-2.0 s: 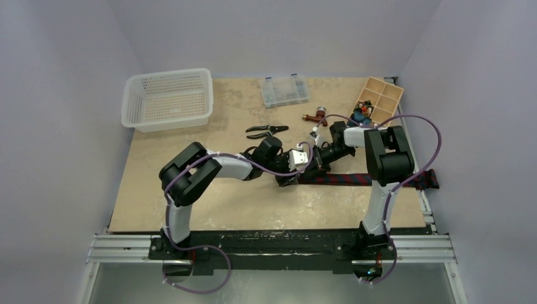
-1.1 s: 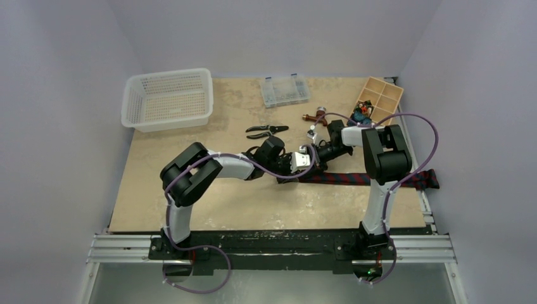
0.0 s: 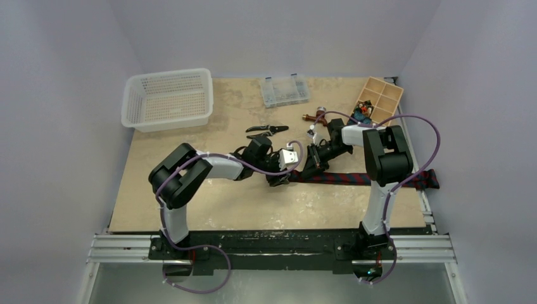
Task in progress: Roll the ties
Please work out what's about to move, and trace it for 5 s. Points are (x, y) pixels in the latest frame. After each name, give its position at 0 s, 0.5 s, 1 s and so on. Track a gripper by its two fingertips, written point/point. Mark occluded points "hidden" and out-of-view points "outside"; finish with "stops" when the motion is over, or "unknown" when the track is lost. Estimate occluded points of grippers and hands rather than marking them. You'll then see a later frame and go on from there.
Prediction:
robot's left gripper: (287, 172)/(289, 183) (298, 173)/(299, 179) (301, 173)/(302, 179) (299, 175)/(299, 179) (298, 176)/(299, 179) (299, 176)/(299, 179) (296, 173)/(297, 185) (297, 167)/(298, 187) (302, 176)/(302, 180) (298, 175)/(298, 182) (289, 172)/(291, 186)
robot's right gripper: (302, 178)/(302, 178) (302, 178)/(302, 178) (303, 178)/(303, 178) (303, 177)/(304, 177) (307, 171)/(312, 172) (303, 174)/(307, 176) (307, 178)/(307, 178) (308, 178)/(308, 178) (304, 176)/(304, 176) (302, 175)/(302, 175) (307, 180)/(307, 180)

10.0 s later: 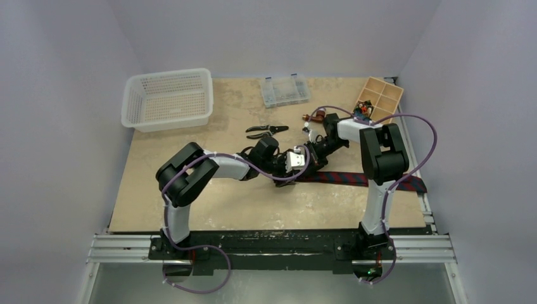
robot's left gripper: (293, 171)/(295, 183) (288, 170)/(291, 183) (300, 171)/(301, 178) (306, 172)/(306, 179) (306, 171)/(307, 180) (290, 168)/(293, 178) (286, 169)/(290, 180) (291, 172)/(292, 181) (295, 175)/(296, 182) stops

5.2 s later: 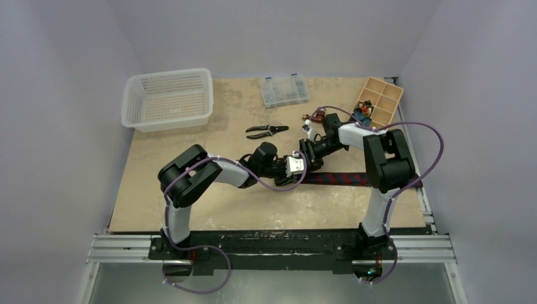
robot's right gripper: (294, 172)/(297, 174) (296, 174)/(296, 174) (302, 177)/(302, 177) (304, 176)/(304, 176) (313, 167)/(316, 168) (314, 179)/(316, 180) (309, 172)/(311, 173) (303, 164)/(307, 166) (291, 170)/(294, 172) (292, 172)/(293, 172) (298, 174)/(298, 174)

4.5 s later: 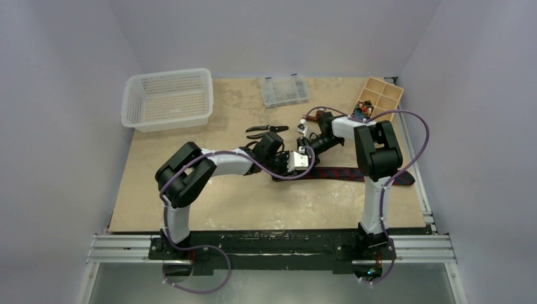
robot's left gripper: (290, 172)/(291, 179) (290, 168)/(292, 181) (294, 167)/(296, 180) (298, 172)/(299, 179) (296, 172)/(297, 179) (295, 170)/(297, 182) (304, 168)/(306, 180) (307, 169)/(310, 177) (303, 170)/(305, 177) stops
robot's right gripper: (292, 171)/(293, 172) (298, 174)/(298, 174) (300, 175)/(300, 175) (300, 172)/(303, 173) (298, 172)/(299, 173) (305, 174)/(305, 174) (309, 175)/(309, 175) (309, 175)/(309, 175) (307, 171)/(311, 171) (306, 170)/(311, 173) (303, 171)/(303, 171)

